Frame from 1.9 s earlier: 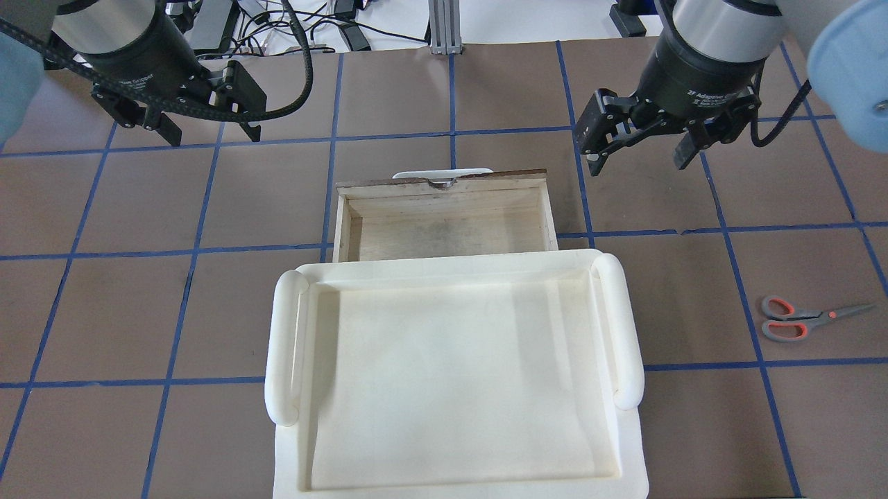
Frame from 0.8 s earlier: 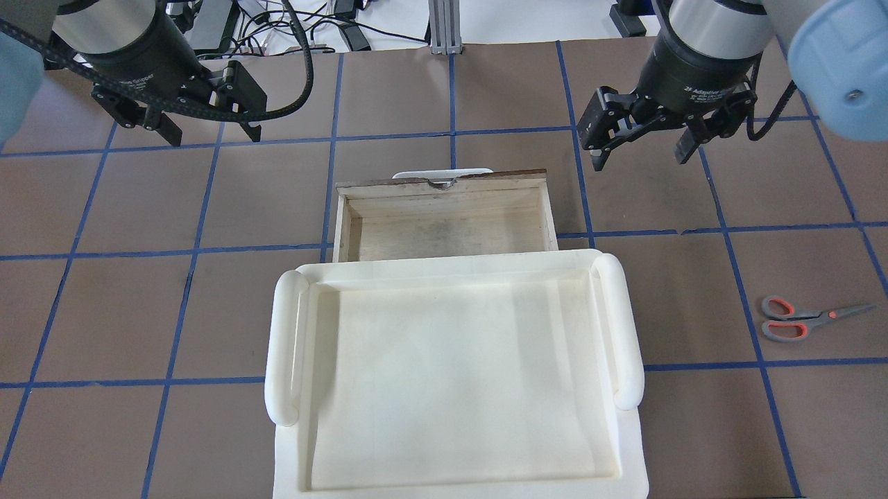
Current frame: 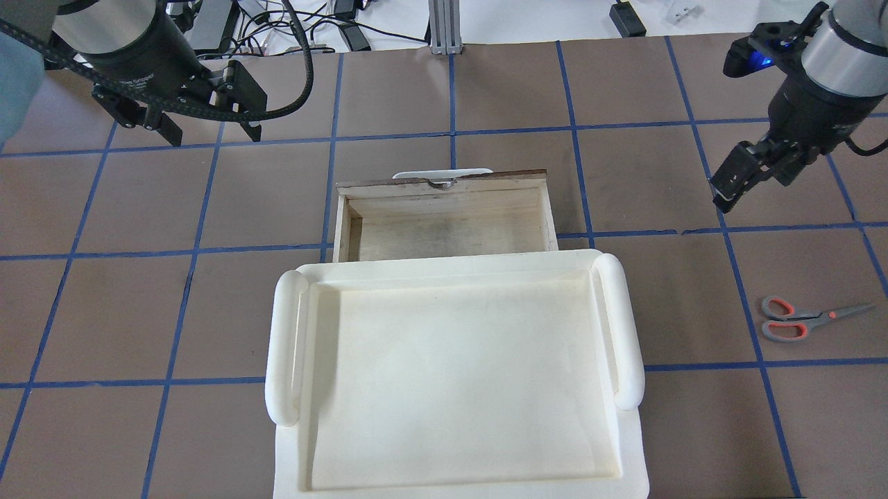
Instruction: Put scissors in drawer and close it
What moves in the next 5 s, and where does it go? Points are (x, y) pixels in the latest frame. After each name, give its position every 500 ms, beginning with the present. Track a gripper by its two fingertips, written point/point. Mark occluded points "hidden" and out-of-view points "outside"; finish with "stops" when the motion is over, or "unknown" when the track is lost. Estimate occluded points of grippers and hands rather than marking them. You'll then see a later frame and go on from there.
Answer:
scissors with orange-grey handles: (809, 317) (809, 317) (809, 317) (809, 317) (809, 317) (811, 320) (818, 326) (820, 316) (811, 236) (737, 179) (598, 177)
right gripper: (723, 209)/(784, 182) (793, 274)/(837, 267) (839, 320)/(870, 328) (840, 334)/(861, 335) (838, 344)/(834, 317) (837, 349)/(818, 308) (837, 344)/(825, 315) (835, 327)/(827, 305) (824, 247)/(817, 227) (749, 192)/(746, 172) (611, 191)/(610, 172)

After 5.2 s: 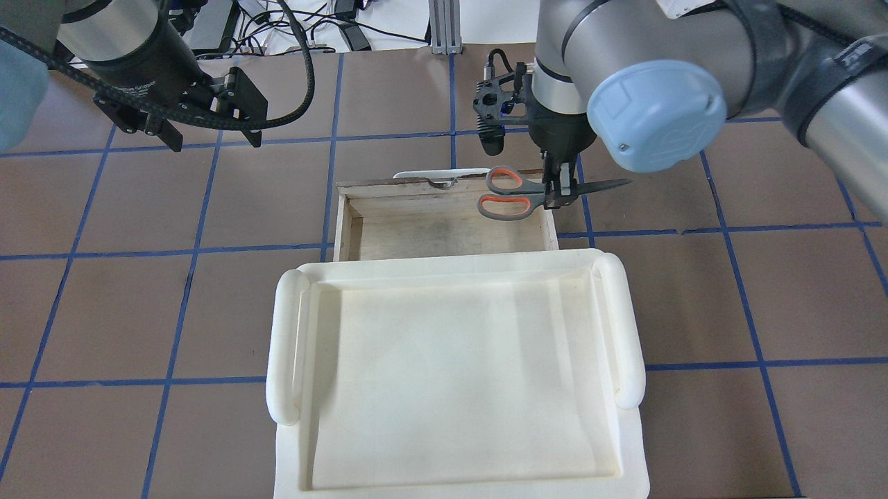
scissors with orange-grey handles: (541, 193) (459, 227) (442, 239) stops
left gripper: (178, 151)/(258, 146) (177, 151)/(258, 146) (176, 151)/(257, 146) (176, 151)/(257, 146) (177, 149)/(257, 143) (179, 144)/(259, 138) (209, 122)/(284, 115) (258, 111)/(324, 104) (300, 122)/(361, 116) (330, 137)/(386, 133) (356, 150)/(409, 146)
right gripper: (555, 207)/(554, 187) (472, 241)/(471, 221) (453, 253)/(451, 234) (446, 255)/(445, 235) (450, 249)/(451, 227) (464, 237)/(468, 213) (544, 196)/(562, 170) (579, 186)/(628, 149) (591, 173)/(678, 144) (590, 163)/(685, 155) (587, 164)/(681, 161)

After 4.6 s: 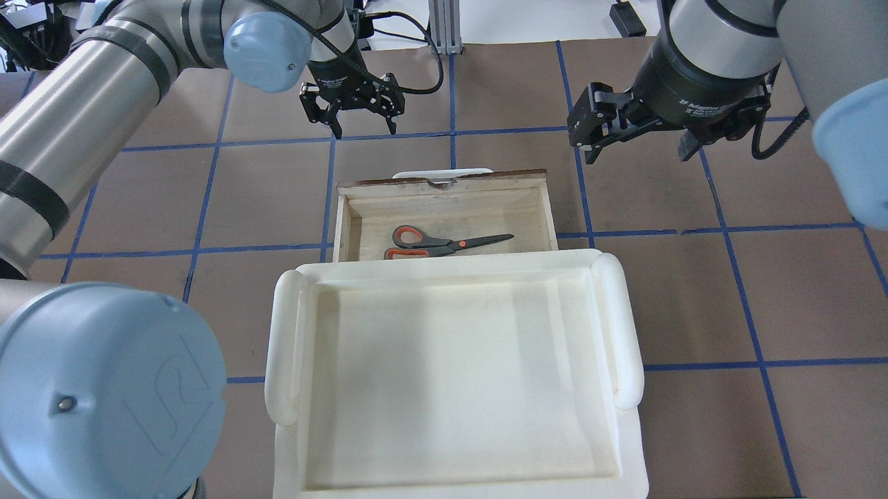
scissors with orange-grey handles: (441, 245) (441, 245) (441, 245) (441, 245) (439, 252) (438, 259) (438, 267) (440, 274) hidden hidden hidden
wooden drawer with white handle: (444, 230) (444, 230) (444, 230) (444, 230) (441, 236) (440, 244) (440, 252) (443, 263) (443, 274) (445, 284) (445, 299)
left gripper: (339, 137)/(394, 133) (363, 155)/(416, 151) (367, 172)/(421, 166) (366, 179)/(420, 173) (360, 188)/(415, 181) (358, 194)/(414, 185) (357, 201)/(413, 191) (356, 209)/(413, 201) (354, 217)/(413, 210) (358, 222)/(418, 218) (351, 234)/(413, 231)
right gripper: (588, 162)/(684, 158) (586, 165)/(680, 162) (584, 160)/(678, 163) (583, 153)/(676, 157) (580, 141)/(672, 147) (581, 143)/(673, 149) stops

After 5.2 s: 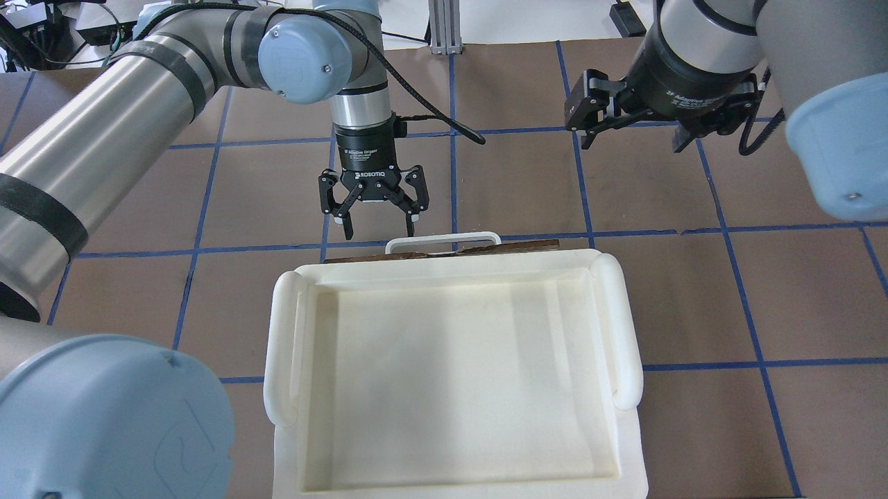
wooden drawer with white handle: (445, 305) (445, 310) (445, 315) (445, 330) hidden hidden hidden hidden hidden hidden hidden
left gripper: (348, 238)/(411, 236) (344, 252)/(404, 247) (342, 261)/(406, 258) (333, 265)/(401, 262) (328, 270)/(401, 267) (330, 267)/(400, 264) (314, 236)/(383, 232) (270, 189)/(345, 185) (213, 153)/(295, 150) (174, 146)/(260, 140) (159, 148)/(244, 139)

